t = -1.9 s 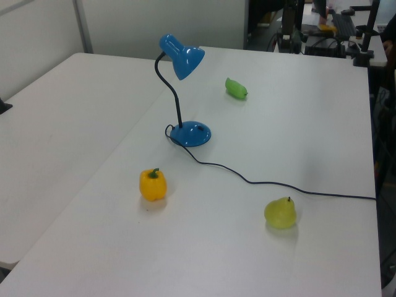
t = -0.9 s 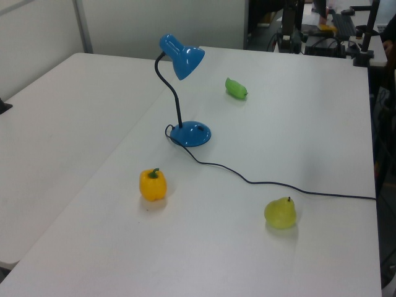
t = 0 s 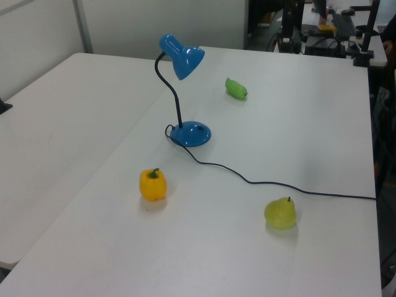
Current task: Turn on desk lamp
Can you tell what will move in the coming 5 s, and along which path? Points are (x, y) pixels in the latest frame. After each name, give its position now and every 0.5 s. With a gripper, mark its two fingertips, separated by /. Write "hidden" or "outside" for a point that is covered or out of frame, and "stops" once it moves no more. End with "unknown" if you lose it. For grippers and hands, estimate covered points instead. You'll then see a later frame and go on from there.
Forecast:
black robot gripper: (284, 51)/(282, 45) (283, 51)/(282, 47) (282, 51)/(282, 49) (279, 55)/(279, 54) (269, 66)/(269, 65) (256, 83)/(256, 82) (245, 96)/(245, 95) (231, 105)/(231, 104) (218, 109)/(219, 107) (210, 114)/(211, 113) (204, 120)/(205, 119)

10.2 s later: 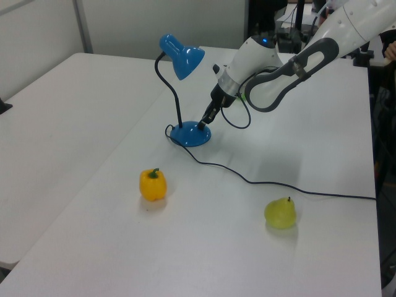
black robot gripper: (200, 127)/(200, 126) (200, 128)/(200, 127) (199, 128)/(200, 126) (199, 127)/(200, 126) (198, 127)/(199, 126) (197, 127)/(197, 126) (196, 127)/(197, 126) (200, 126)/(200, 125) (219, 118)/(220, 117) (247, 96)/(249, 94) (269, 66)/(280, 56)

